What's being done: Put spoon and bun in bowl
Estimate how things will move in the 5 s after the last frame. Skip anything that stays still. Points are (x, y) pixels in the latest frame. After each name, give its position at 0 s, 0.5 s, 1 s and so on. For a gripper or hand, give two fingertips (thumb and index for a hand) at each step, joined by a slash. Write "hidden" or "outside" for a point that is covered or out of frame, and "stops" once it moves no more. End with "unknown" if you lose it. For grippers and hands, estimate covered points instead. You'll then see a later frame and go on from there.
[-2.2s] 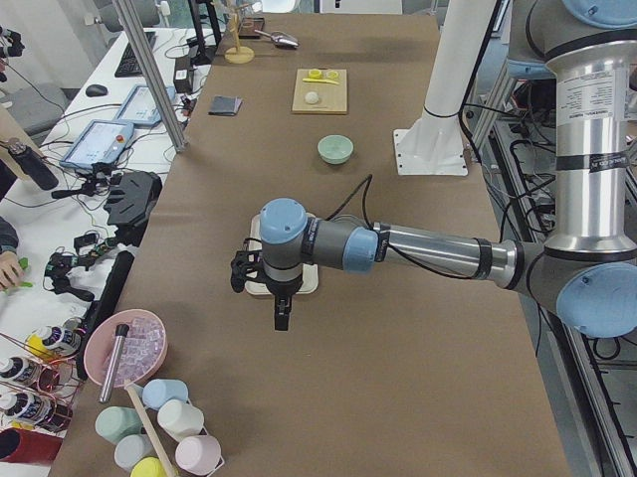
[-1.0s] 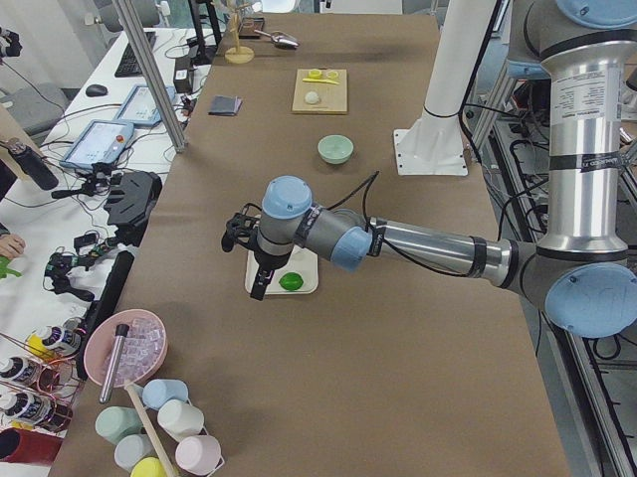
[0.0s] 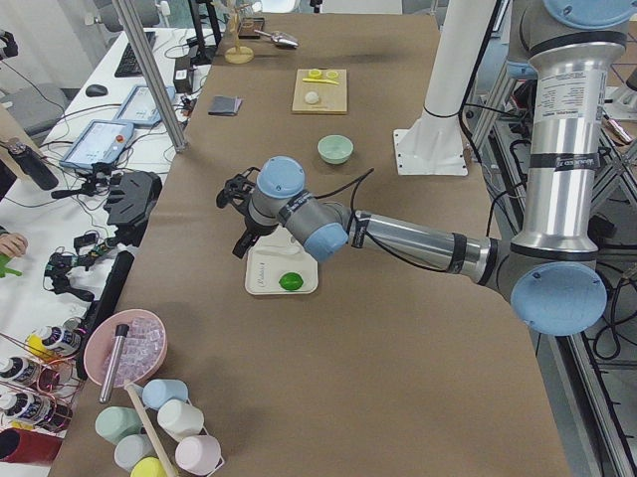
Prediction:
white spoon: (279, 250) (279, 250) (279, 250) (279, 250) (279, 250) (279, 249) (279, 248) (282, 211) (286, 176) (306, 156) (323, 140)
human hand: (20, 243)/(25, 252) (20, 243)/(25, 252) (19, 243)/(24, 252) (19, 243)/(23, 252) (18, 243)/(22, 252) (15, 249)/(16, 259) (12, 255)/(9, 265) outside outside outside (8, 262)/(6, 272)
robot's left gripper: (242, 253)/(262, 228) (252, 245)/(265, 220) (257, 249)/(267, 226) (257, 255)/(264, 238) (262, 256)/(269, 242) (265, 257)/(269, 246) (265, 251)/(267, 247) (264, 223)/(265, 219) (278, 179)/(278, 175) (300, 152)/(300, 148) (320, 142)/(320, 138)
robot's right gripper: (316, 15)/(312, 8) (306, 38)/(306, 31) (302, 58)/(304, 49) stops

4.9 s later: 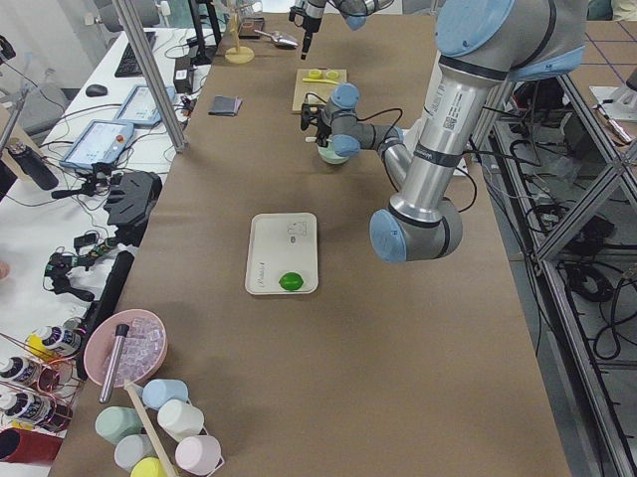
human hand: (7, 266)/(5, 276) (11, 242)/(8, 252) (14, 219)/(11, 227) (18, 195)/(14, 203) (22, 199)/(16, 205) (17, 203)/(11, 209) (15, 205)/(10, 211) (16, 207)/(11, 212) (17, 205)/(13, 211) (18, 204)/(16, 211) (15, 198)/(14, 205)
robot's left gripper: (317, 142)/(317, 139) (329, 141)/(329, 138) (328, 142)/(328, 139) (321, 145)/(321, 142) (320, 147)/(321, 143) (317, 150)/(319, 133) (297, 163)/(303, 143) (271, 188)/(283, 171) (256, 216)/(272, 198) (264, 244)/(280, 225) (269, 261)/(284, 239)

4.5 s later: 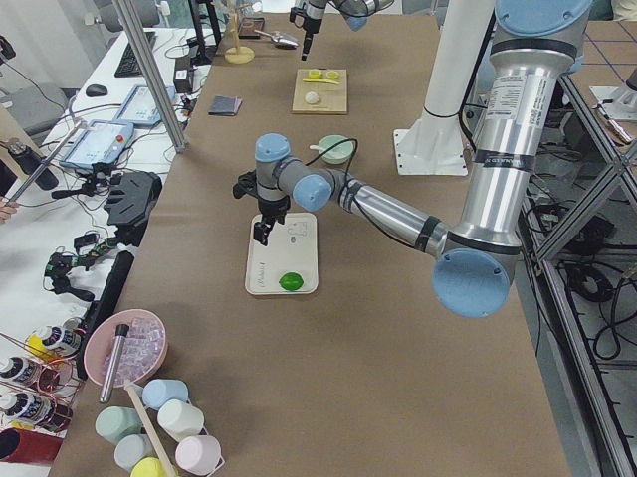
white bun: (312, 97) (312, 97) (312, 97) (312, 97) (312, 97) (312, 97) (312, 97) (311, 98) (309, 100) (319, 113) (330, 127)
human hand: (18, 204)/(16, 211) (15, 198)/(14, 205) (11, 193)/(13, 200) (10, 194)/(15, 200) (12, 211)/(24, 215) (16, 221)/(30, 224) (20, 228)/(35, 231) (23, 232)/(38, 236) (24, 232)/(39, 236) (22, 233)/(37, 239) (20, 234)/(35, 242)
robot's left gripper: (264, 244)/(280, 225) (269, 261)/(284, 239) (276, 274)/(289, 250) stops
robot's right gripper: (303, 62)/(305, 53) (304, 64)/(305, 55) (304, 70)/(306, 61) (305, 82)/(307, 72) (310, 98)/(312, 86) (312, 102)/(314, 90) (313, 103)/(314, 91) (313, 100)/(313, 96) (310, 101)/(310, 99) (321, 114)/(321, 112) (334, 129)/(334, 128)

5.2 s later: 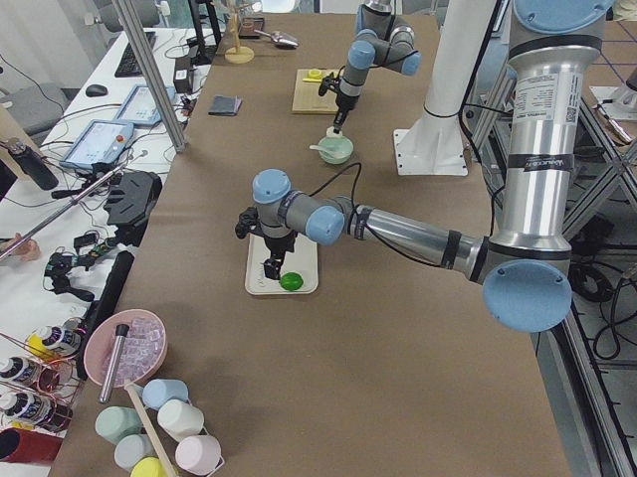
white bun: (333, 132) (335, 139) (337, 145) stops
human hand: (19, 235)/(35, 243) (18, 236)/(34, 244) (17, 237)/(33, 245) (17, 238)/(34, 245) (16, 238)/(36, 243) (16, 239)/(39, 240) (16, 239)/(41, 240) (16, 239)/(41, 241) (17, 241)/(40, 243) (16, 244)/(37, 246) (13, 247)/(30, 249)
robot's left gripper: (277, 278)/(290, 253) (277, 279)/(290, 254) (280, 285)/(292, 259) (288, 303)/(295, 272) (293, 340)/(301, 304) (291, 336)/(300, 299) (290, 327)/(300, 291) (291, 329)/(301, 293) stops
robot's right gripper: (335, 134)/(336, 132) (337, 138)/(339, 133) (331, 122)/(336, 109) (314, 85)/(314, 71) (304, 44)/(302, 33) (315, 12)/(312, 2) outside (343, 2)/outside stops

